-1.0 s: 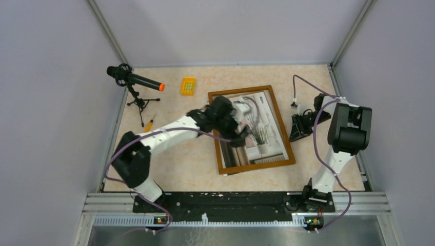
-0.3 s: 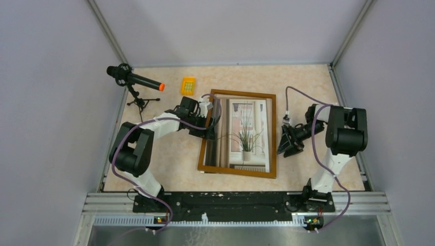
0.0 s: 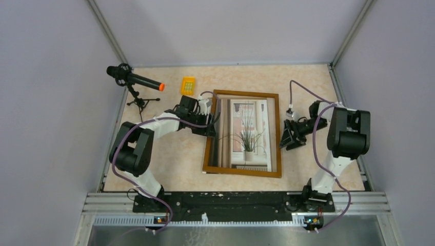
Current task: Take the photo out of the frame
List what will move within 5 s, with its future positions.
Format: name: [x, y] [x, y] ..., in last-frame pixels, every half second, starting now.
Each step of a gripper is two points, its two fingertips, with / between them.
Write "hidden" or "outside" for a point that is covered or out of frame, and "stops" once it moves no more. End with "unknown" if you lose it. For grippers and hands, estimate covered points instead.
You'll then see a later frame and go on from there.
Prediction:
robot's left gripper: [209, 135]/[217, 136] [215, 135]/[225, 138] [207, 130]/[220, 134] [206, 132]/[219, 135] [209, 134]/[218, 136] [213, 133]/[217, 134] [213, 135]/[214, 135] [213, 136]/[214, 136] [214, 135]/[214, 135] [212, 130]/[212, 130] [210, 129]/[210, 129]
robot's right gripper: [279, 147]/[286, 149] [279, 137]/[287, 139] stops

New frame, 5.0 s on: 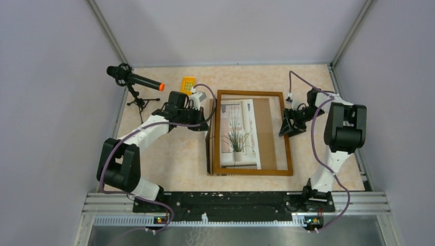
wooden picture frame: [251, 132] [251, 133] [251, 132] [247, 131] [242, 130] stops
photo of a potted plant: [229, 135] [224, 136] [224, 134] [216, 116] [211, 99] [232, 94] [246, 106] [239, 134] stops
robot's left gripper: [209, 129]/[209, 129] [204, 134]/[209, 135] [206, 133]/[206, 133] [202, 107]/[202, 107] [204, 88]/[204, 88] [222, 80]/[222, 80] [233, 85]/[233, 85] [223, 123]/[223, 123] [216, 126]/[218, 126] [219, 120]/[235, 119] [209, 95]/[226, 103]
robot's right gripper: [280, 136]/[287, 137] [280, 136]/[287, 137] [280, 136]/[287, 137] [279, 136]/[286, 137] [270, 138]/[277, 138] [275, 134]/[282, 135] [278, 133]/[285, 134] [279, 133]/[287, 134] [279, 132]/[286, 134] [279, 132]/[287, 133] [280, 121]/[291, 121]

